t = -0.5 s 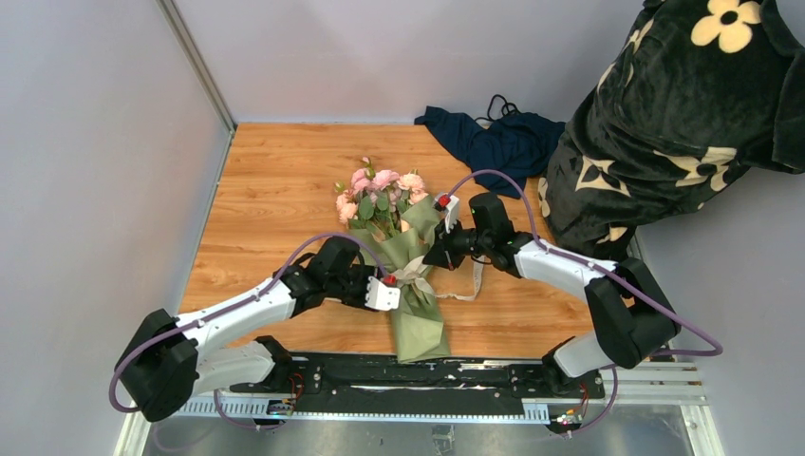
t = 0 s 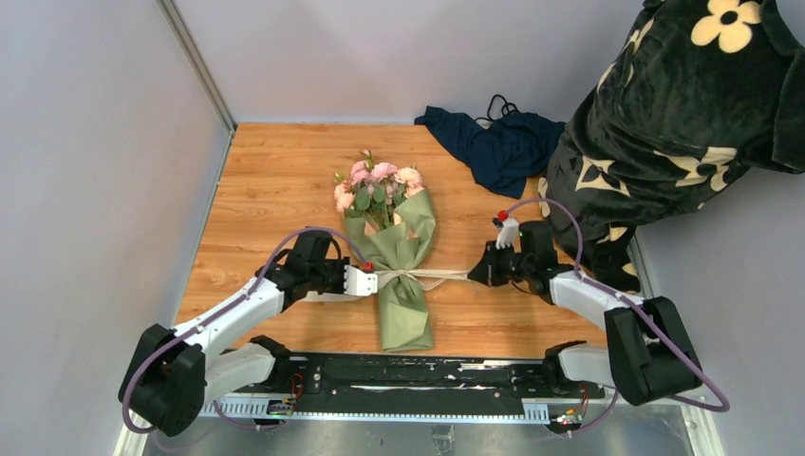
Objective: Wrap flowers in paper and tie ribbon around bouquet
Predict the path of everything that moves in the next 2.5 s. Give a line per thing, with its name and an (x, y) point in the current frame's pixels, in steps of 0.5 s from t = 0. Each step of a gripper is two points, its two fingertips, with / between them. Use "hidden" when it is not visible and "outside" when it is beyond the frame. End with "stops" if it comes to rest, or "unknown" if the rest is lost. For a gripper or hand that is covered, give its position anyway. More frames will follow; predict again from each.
pink bouquet in green paper: (392, 246) (368, 246) stops
cream ribbon: (398, 280) (379, 287) (376, 289) stops
robot's left gripper: (346, 274)/(346, 274) (315, 282)/(315, 282) (314, 285)/(314, 285) (315, 281)/(315, 281) (307, 271)/(307, 271) (312, 276)/(312, 276)
robot's right gripper: (469, 274)/(469, 274) (492, 281)/(492, 281) (426, 282)/(437, 264) (390, 289)/(392, 269) (404, 291)/(404, 291) (419, 289)/(421, 283)

